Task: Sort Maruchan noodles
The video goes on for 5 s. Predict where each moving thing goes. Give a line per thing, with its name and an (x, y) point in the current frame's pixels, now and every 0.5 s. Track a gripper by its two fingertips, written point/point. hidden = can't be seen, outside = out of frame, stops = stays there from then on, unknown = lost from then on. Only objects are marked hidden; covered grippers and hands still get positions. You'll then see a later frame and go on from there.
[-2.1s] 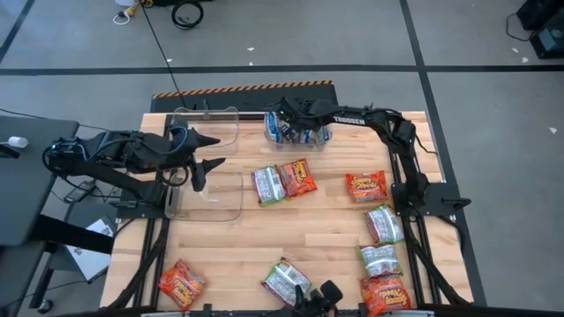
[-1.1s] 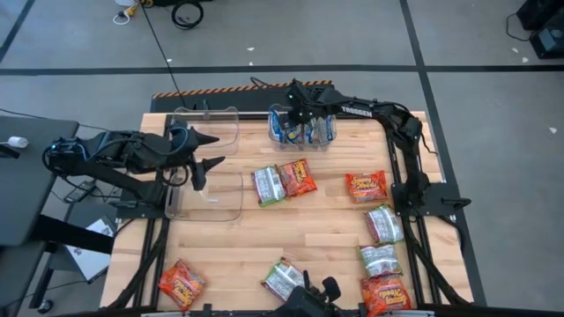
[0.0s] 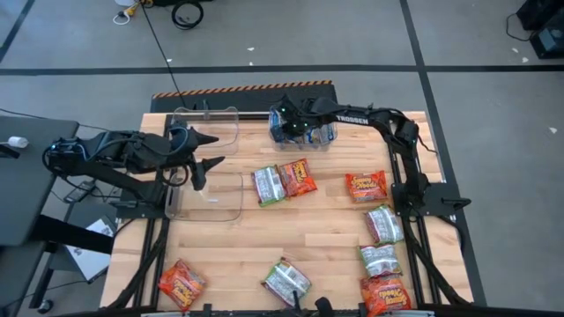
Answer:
orange noodle packet: (297, 178) (297, 178) (297, 178) (297, 178) (297, 178) (297, 178) (297, 178) (297, 178) (297, 178) (307, 192) (320, 210)
robot's left gripper: (219, 139)/(226, 157) (220, 139)/(226, 156) (219, 139)/(226, 157) (219, 139)/(226, 157) (222, 137)/(228, 156) (223, 137)/(229, 156) (223, 136)/(229, 155) (228, 120)/(237, 137) (249, 136)/(256, 152) (254, 159)/(251, 180) (258, 204)/(256, 226)
robot's right gripper: (286, 135)/(288, 134) (304, 126)/(305, 126) (317, 136)/(317, 136) (313, 121)/(313, 121) (334, 119)/(334, 118) (310, 120)/(310, 120) (322, 128)/(322, 128) (326, 131)/(326, 130) (307, 152)/(307, 152) (295, 180)/(295, 180) (313, 210)/(314, 209)

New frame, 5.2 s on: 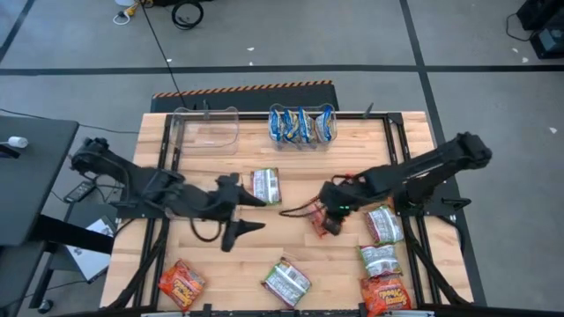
orange noodle packet: (325, 217) (323, 216) (322, 214) (321, 210) (319, 206) (319, 204) (320, 205) (320, 203) (258, 141) (188, 116) (179, 119)
robot's left gripper: (266, 205)/(266, 225) (262, 190)/(265, 208) (268, 178)/(272, 195) (287, 184)/(289, 200) (299, 193)/(302, 207) (306, 187)/(311, 196) (305, 198)/(310, 204) (306, 200)/(306, 201) (245, 147)/(246, 148) (175, 120)/(177, 120) (176, 130)/(177, 131)
robot's right gripper: (325, 217)/(326, 215) (347, 232)/(348, 228) (334, 190)/(335, 187) (345, 236)/(345, 235) (332, 189)/(332, 189) (342, 201)/(343, 199) (344, 193)/(346, 190) (343, 186)/(345, 183) (343, 185)/(344, 182) (341, 187)/(343, 184) (340, 191)/(342, 188)

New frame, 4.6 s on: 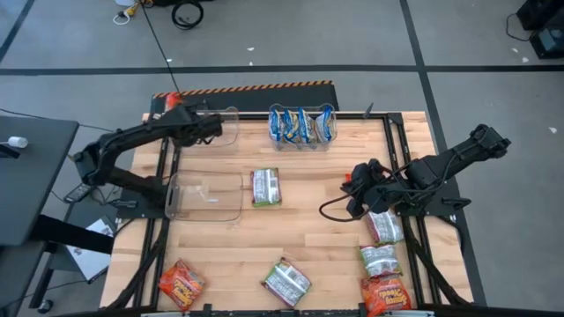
orange noodle packet: (175, 111) (180, 122) (182, 126) (183, 127) (184, 129) stops
orange noodle packet: (367, 186) (367, 186) (367, 186) (367, 186) (367, 186) (367, 186) (360, 190) (335, 200) (328, 204) (304, 215) (301, 215)
green and white noodle packet: (265, 187) (265, 187) (265, 187) (265, 187) (265, 187) (265, 187) (265, 187) (265, 187) (265, 187) (267, 186) (279, 184)
clear plastic bin: (204, 196) (204, 196) (204, 196) (204, 196) (204, 196) (204, 196) (204, 196) (204, 196) (205, 196) (209, 195) (225, 191)
robot's left gripper: (170, 123)/(172, 124) (176, 131)/(177, 131) (177, 133)/(179, 134) (174, 136)/(180, 138) (177, 130)/(184, 134) (214, 134)/(221, 138) (238, 155)/(242, 161) (259, 188)/(262, 193) (275, 211)/(278, 217) (274, 211)/(278, 216) (281, 206)/(288, 213)
robot's right gripper: (341, 188)/(342, 185) (340, 191)/(342, 188) (339, 192)/(341, 189) (338, 194)/(340, 191) (341, 188)/(343, 185) (365, 188)/(366, 186) (358, 190)/(358, 190) (319, 223)/(320, 222) (359, 194)/(359, 194) (323, 197)/(323, 197) (328, 200)/(328, 199)

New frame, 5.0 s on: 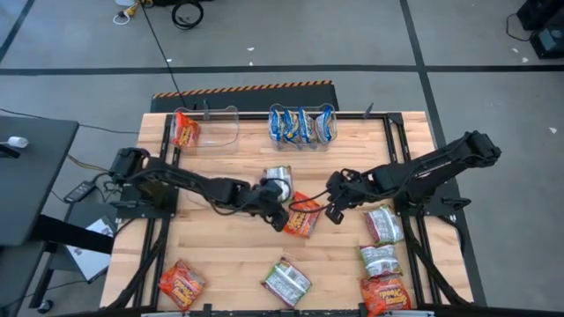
clear plastic bin: (225, 191) (226, 191) (215, 190) stops
robot's left gripper: (281, 206)/(288, 213) (275, 172)/(283, 179) (242, 154)/(250, 162) (208, 143)/(217, 151) (191, 138)/(202, 143) (183, 158)/(194, 161) (184, 160)/(195, 164) (256, 175)/(266, 180) (290, 202)/(297, 209) (289, 210)/(295, 218) (297, 210)/(298, 211)
robot's right gripper: (328, 200)/(328, 199) (330, 201)/(330, 201) (331, 204)/(331, 204) (331, 206)/(331, 206) (337, 217)/(337, 217) (339, 217)/(339, 217) (340, 216)/(341, 216) (343, 212)/(344, 212) (342, 213)/(343, 213) (342, 214)/(342, 213) (350, 206)/(350, 205)

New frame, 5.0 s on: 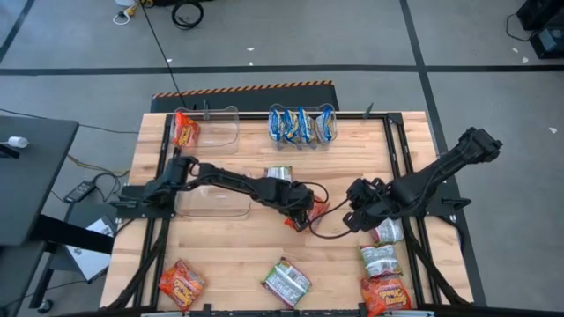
orange noodle packet: (307, 213) (273, 171) (233, 132) (201, 129) (196, 130) stops
orange noodle packet: (385, 295) (385, 295) (385, 295) (385, 295) (385, 295) (385, 295) (385, 295) (385, 295) (385, 295) (357, 278) (324, 255)
robot's left gripper: (297, 210)/(298, 211) (291, 173)/(291, 173) (232, 121)/(233, 121) (199, 116)/(199, 116) (187, 128)/(188, 128) (187, 133)/(188, 134) (183, 131)/(188, 135) (213, 126)/(218, 130) (234, 135)/(239, 140) (242, 147)/(245, 152) (249, 177)/(252, 183)
robot's right gripper: (350, 206)/(350, 205) (357, 196)/(357, 195) (356, 197)/(357, 196) (354, 201)/(355, 200) (355, 202)/(355, 202) (356, 204)/(356, 203) (366, 208)/(366, 207) (365, 249)/(366, 249) (391, 309)/(391, 309) (347, 273)/(347, 273) (324, 242)/(325, 242)

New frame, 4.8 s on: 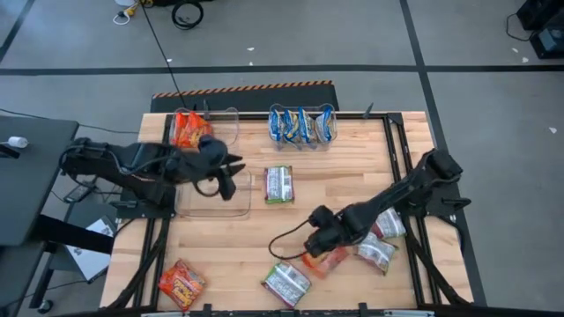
orange noodle packet: (325, 256) (323, 253) (320, 250) (317, 244) (314, 238) (311, 237) (308, 235) (306, 234) (303, 234) (293, 214) (279, 192)
robot's left gripper: (243, 159)/(247, 166) (271, 201)/(275, 209) (309, 231)/(311, 241) (313, 235)/(315, 243) (301, 225)/(306, 231) (306, 231)/(311, 236) (296, 226)/(302, 231) (295, 229)/(301, 234) (292, 225)/(295, 229) (293, 215)/(293, 215) (278, 184)/(278, 184)
robot's right gripper: (320, 237)/(321, 237) (338, 267)/(338, 267) (341, 272)/(341, 271) (333, 256)/(333, 254) (333, 258)/(333, 257) (331, 256)/(331, 255) (325, 252)/(325, 251) (318, 245)/(318, 245) (314, 244)/(314, 243) (319, 239)/(319, 238) (316, 233)/(316, 232)

